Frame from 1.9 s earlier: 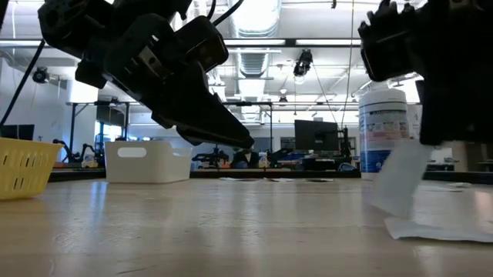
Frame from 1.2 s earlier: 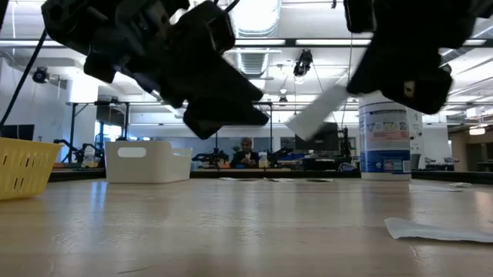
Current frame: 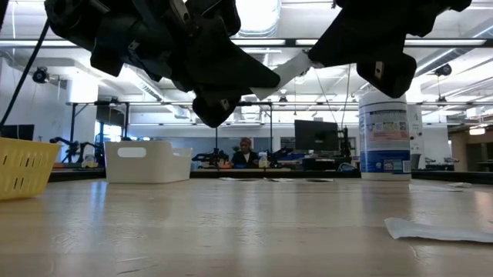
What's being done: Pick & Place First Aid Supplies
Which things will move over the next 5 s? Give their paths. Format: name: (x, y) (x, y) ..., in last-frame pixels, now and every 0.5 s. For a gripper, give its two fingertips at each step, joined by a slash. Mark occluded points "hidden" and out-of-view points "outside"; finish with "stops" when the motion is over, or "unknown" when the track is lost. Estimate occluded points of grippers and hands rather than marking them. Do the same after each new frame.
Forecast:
long white wrapped bandage: (283, 75) (249, 101) (180, 90) (91, 85) (12, 82) hidden hidden hidden hidden hidden hidden
robot's left gripper: (273, 80)/(273, 80) (243, 110)/(243, 110) (172, 96)/(172, 96) (84, 83)/(84, 83) outside outside outside outside (53, 55)/(40, 42) (141, 52)/(140, 46) (167, 70)/(164, 61)
robot's right gripper: (312, 61)/(313, 64) (307, 46)/(311, 63) (304, 50)/(307, 62) (306, 67)/(309, 74) (301, 75)/(304, 80) (288, 85)/(293, 90) (282, 91)/(288, 97) (284, 93)/(288, 99) (289, 92)/(292, 98) (302, 112)/(307, 116) (306, 111)/(311, 113)

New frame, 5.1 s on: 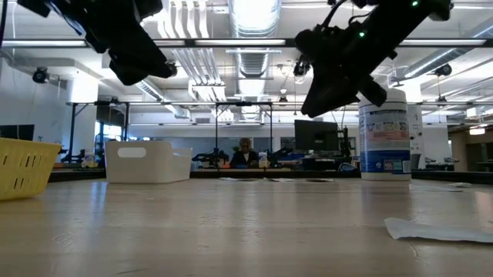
square white wipe packet: (280, 180) (280, 180) (280, 180) (280, 180) (280, 180) (278, 181) (272, 183) (259, 185) (230, 186) (207, 187) (205, 188)
robot's left gripper: (167, 71)/(164, 61) (188, 74)/(185, 66) (198, 88)/(199, 85) (187, 108)/(187, 105) (191, 103)/(191, 99) (198, 91)/(199, 88) (192, 101)/(194, 95) (168, 139)/(171, 132) (170, 127)/(173, 118) (163, 130)/(167, 120) (173, 162)/(179, 154)
robot's right gripper: (303, 112)/(309, 115) (281, 103)/(286, 105) (272, 126)/(276, 127) (273, 156)/(276, 155) (281, 173)/(284, 172) (283, 181)/(286, 180) (276, 184)/(280, 183) (266, 186)/(270, 185) (232, 186)/(236, 187) (212, 184)/(215, 185) (210, 181)/(213, 182)

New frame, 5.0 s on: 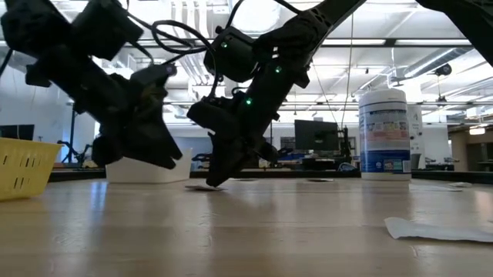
square white wipe packet: (205, 188) (204, 188) (202, 187) (200, 187) (198, 187) (194, 186) (193, 186) (194, 187) (199, 180) (214, 154) (230, 118)
robot's left gripper: (173, 162)/(179, 154) (174, 171)/(181, 164) (173, 174)/(181, 167) (169, 180)/(177, 174) (171, 179)/(180, 172) (171, 181)/(180, 175) (173, 188)/(183, 181) (183, 180)/(184, 180) (184, 177)/(184, 177) (191, 154)/(191, 154) (217, 107)/(217, 107)
robot's right gripper: (210, 181)/(213, 182) (213, 183)/(215, 183) (210, 190)/(213, 191) (209, 190)/(212, 191) (206, 189)/(208, 189) (202, 187)/(205, 187) (201, 186)/(204, 187) (200, 185)/(203, 186) (207, 181)/(209, 181) (245, 147)/(247, 147) (277, 120)/(279, 122)

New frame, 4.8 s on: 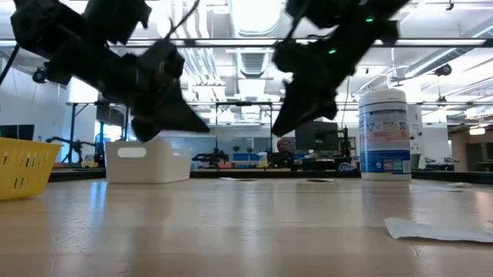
square white wipe packet: (224, 130) (240, 101) (243, 79) (245, 66) (246, 60) (252, 69) (287, 80) (329, 75) hidden hidden hidden
robot's left gripper: (206, 129)/(206, 129) (221, 97)/(221, 97) (225, 79)/(225, 79) (227, 70)/(227, 70) (229, 56)/(229, 56) (228, 70)/(228, 67) (221, 96)/(221, 90) (218, 98)/(217, 90) stops
robot's right gripper: (273, 134)/(275, 135) (269, 95)/(270, 98) (260, 79)/(263, 86) (250, 58)/(256, 72) (251, 60)/(252, 63) (252, 63)/(252, 63) (284, 84)/(284, 84) (367, 62)/(367, 62) outside outside outside

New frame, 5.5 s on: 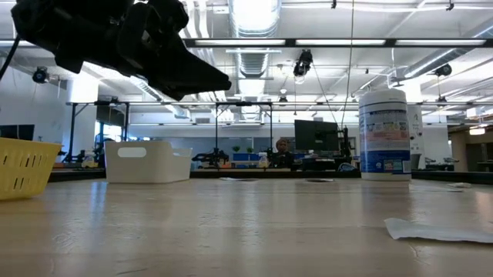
robot's left gripper: (227, 84)/(225, 79) (228, 82)/(226, 77) (228, 83)/(227, 78) (228, 85)/(227, 80) (222, 100)/(222, 93) (211, 120)/(212, 113) (209, 124)/(209, 118) (204, 130)/(204, 125) (206, 128)/(205, 124) (214, 115)/(213, 110) (220, 131)/(220, 127)
robot's right gripper: outside outside outside (415, 42)/(416, 54) (358, 62)/(363, 68) (352, 107)/(356, 108) (328, 119)/(331, 119) (374, 160)/(375, 160) (432, 169)/(433, 169) (465, 186)/(466, 186) (464, 200)/(465, 199)

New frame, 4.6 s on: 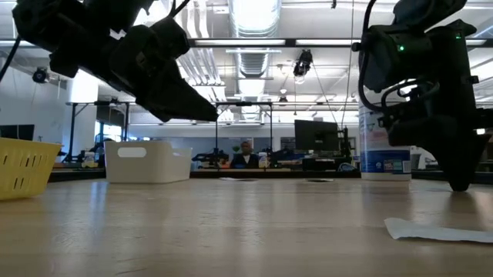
thin white wrapped bandage: (436, 189) (428, 189) (389, 189) (360, 188) (340, 188) (327, 187) (314, 187) (309, 187) (309, 187) (309, 186) (305, 185)
robot's left gripper: (214, 116)/(213, 111) (226, 133)/(226, 128) (255, 158)/(257, 154) (262, 168)/(265, 164) (261, 169)/(266, 163) (261, 169)/(266, 162) (272, 167)/(285, 153) (280, 183)/(295, 169) (286, 185)/(298, 173) (291, 179)/(292, 178) (290, 180)/(291, 180)
robot's right gripper: (463, 190)/(464, 189) (461, 199)/(462, 198) (413, 198)/(415, 197) (378, 194)/(380, 195) (359, 202)/(361, 202) (338, 201)/(340, 201) (330, 198)/(332, 198) (329, 198)/(331, 198) (329, 198)/(331, 198) (330, 198)/(331, 198) (319, 190)/(323, 191)

